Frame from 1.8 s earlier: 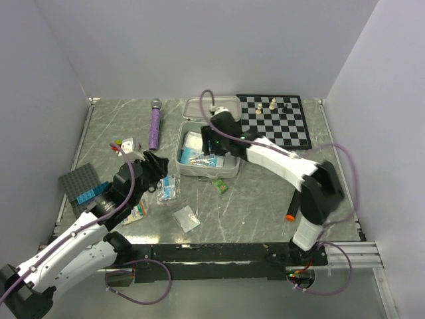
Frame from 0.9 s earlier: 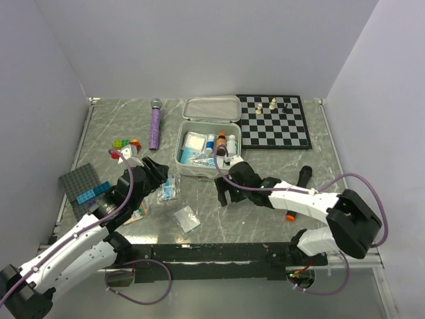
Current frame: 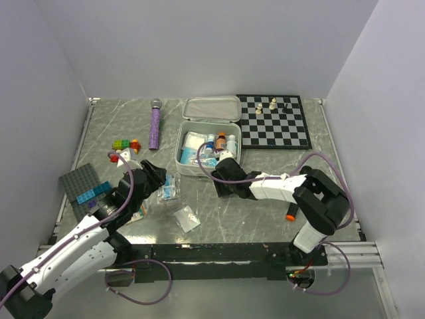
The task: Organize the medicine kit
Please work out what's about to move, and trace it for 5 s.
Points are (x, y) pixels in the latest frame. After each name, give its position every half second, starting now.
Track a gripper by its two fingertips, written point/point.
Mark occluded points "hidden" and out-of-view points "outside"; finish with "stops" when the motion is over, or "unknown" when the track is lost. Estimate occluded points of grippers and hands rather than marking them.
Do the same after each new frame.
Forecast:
small green box: hidden hidden (210, 157) hidden hidden hidden hidden (205, 140) hidden (205, 140) (205, 140)
robot's left gripper: (155, 174)/(164, 169) (156, 175)/(165, 171) (157, 177)/(166, 172) (156, 177)/(165, 173) (154, 180)/(163, 175) (154, 181)/(163, 176) (154, 181)/(163, 176) (154, 181)/(163, 175) (151, 182)/(162, 175) (148, 189)/(164, 176) (154, 187)/(170, 175)
robot's right gripper: (218, 189)/(229, 185) (217, 191)/(225, 188) (211, 165)/(219, 162) (206, 137)/(214, 137) (206, 139)/(214, 139) (200, 136)/(208, 137) (200, 139)/(209, 142) (194, 135)/(210, 141) (198, 136)/(216, 138) (224, 193)/(240, 189) (256, 191)/(273, 196)

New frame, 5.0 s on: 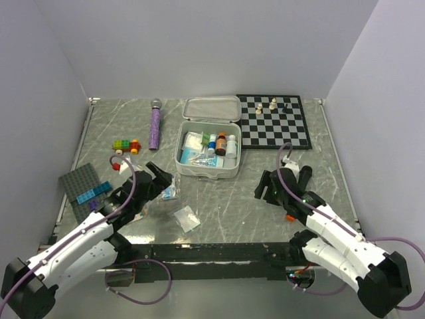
grey medicine kit case: (209, 138) (209, 138) (209, 138) (209, 138) (209, 138) (209, 138) (209, 138) (209, 139) (211, 145) (214, 153) (218, 163)
small green box: (205, 140) (205, 140) (205, 140) (205, 140) (205, 140) (205, 140) (205, 140) (205, 140) (207, 146) (210, 154) (214, 164)
clear bag of blue sachets: (169, 189) (169, 189) (169, 189) (168, 184) (167, 179) (166, 173) (168, 168) (171, 162) (172, 161) (173, 161) (176, 163)
robot's left gripper: (154, 187)/(170, 175) (152, 193)/(166, 181) (153, 199)/(168, 189) (162, 191)/(169, 187) (164, 187)/(164, 187) (159, 172)/(159, 172) (161, 164)/(161, 164) (165, 159)/(165, 159) (165, 159)/(165, 159) (164, 159)/(164, 159) (169, 160)/(169, 160)
robot's right gripper: (256, 191)/(273, 196) (232, 193)/(248, 191) (227, 202)/(243, 197) (230, 200)/(247, 195) (230, 193)/(247, 188) (222, 159)/(240, 157) (215, 160)/(230, 158) (215, 166)/(229, 163) (213, 178)/(226, 173) (213, 191)/(225, 185) (216, 209)/(227, 202)

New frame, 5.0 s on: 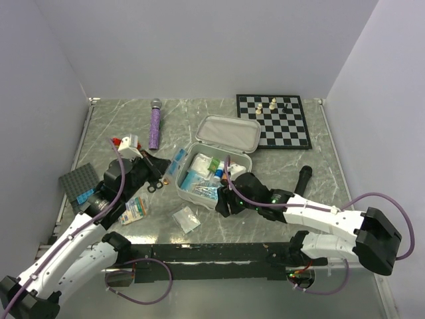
clear bag of blue sachets: (177, 163) (188, 168) (204, 181) (217, 193) (223, 203) stops
robot's left gripper: (169, 160)/(169, 160) (178, 164)/(178, 164) (199, 175)/(199, 175) (213, 185)/(213, 185) (224, 202)/(224, 202) (230, 203)/(230, 203) (227, 179)/(231, 192) (155, 168)/(176, 164) (144, 184)/(156, 174) (157, 179)/(167, 172) (163, 177)/(171, 173)
robot's right gripper: (216, 210)/(227, 203) (224, 213)/(240, 206) (232, 187)/(250, 183) (238, 185)/(255, 180) (240, 187)/(257, 183) (242, 188)/(259, 184) (242, 189)/(260, 185) (239, 190)/(257, 186) (237, 193)/(255, 189) stops

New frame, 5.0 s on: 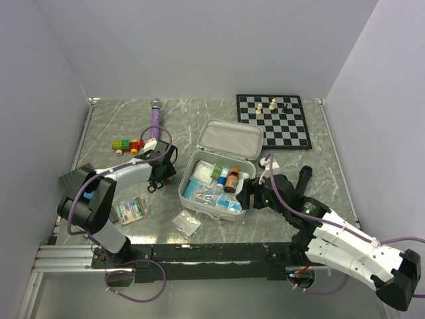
robot's left gripper: (163, 177)/(171, 173) (161, 180)/(172, 174) (159, 181)/(169, 177) (160, 181)/(168, 178) (163, 180)/(167, 179) (160, 182)/(166, 180) (163, 187)/(171, 184) (164, 186)/(172, 184) (165, 185)/(171, 183) (159, 170)/(164, 169) (193, 157)/(199, 156)

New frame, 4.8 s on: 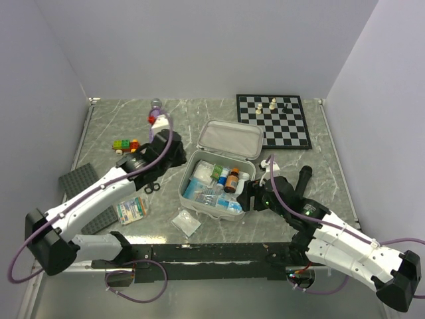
clear bag of adhesive bandages: (132, 210) (132, 210) (132, 210) (132, 210) (132, 210) (132, 210) (132, 211) (137, 210) (152, 204) (155, 187) (169, 168)
robot's left gripper: (179, 154)/(184, 153) (203, 172)/(208, 172) (208, 177)/(214, 177) (203, 176)/(216, 177) (163, 184)/(173, 181) (144, 207)/(155, 199) (141, 205)/(152, 199) (152, 202)/(152, 202) (163, 193)/(163, 193) (158, 171)/(158, 171) (168, 152)/(168, 152)

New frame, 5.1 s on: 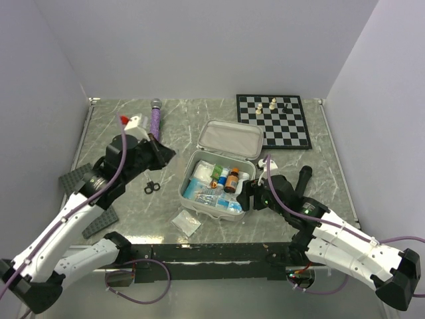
clear bag of adhesive bandages: (173, 164) (186, 179) (195, 190) (195, 190) (195, 190) (195, 189) (196, 187) (201, 184) (205, 190) stops
robot's left gripper: (174, 152)/(174, 152) (198, 163)/(198, 163) (174, 162)/(194, 161) (162, 179)/(182, 177) (174, 181)/(187, 181) (181, 182)/(181, 182) (187, 170)/(187, 170) (194, 169)/(194, 169) (199, 171)/(199, 171) (195, 174)/(195, 174) (191, 177)/(191, 177)

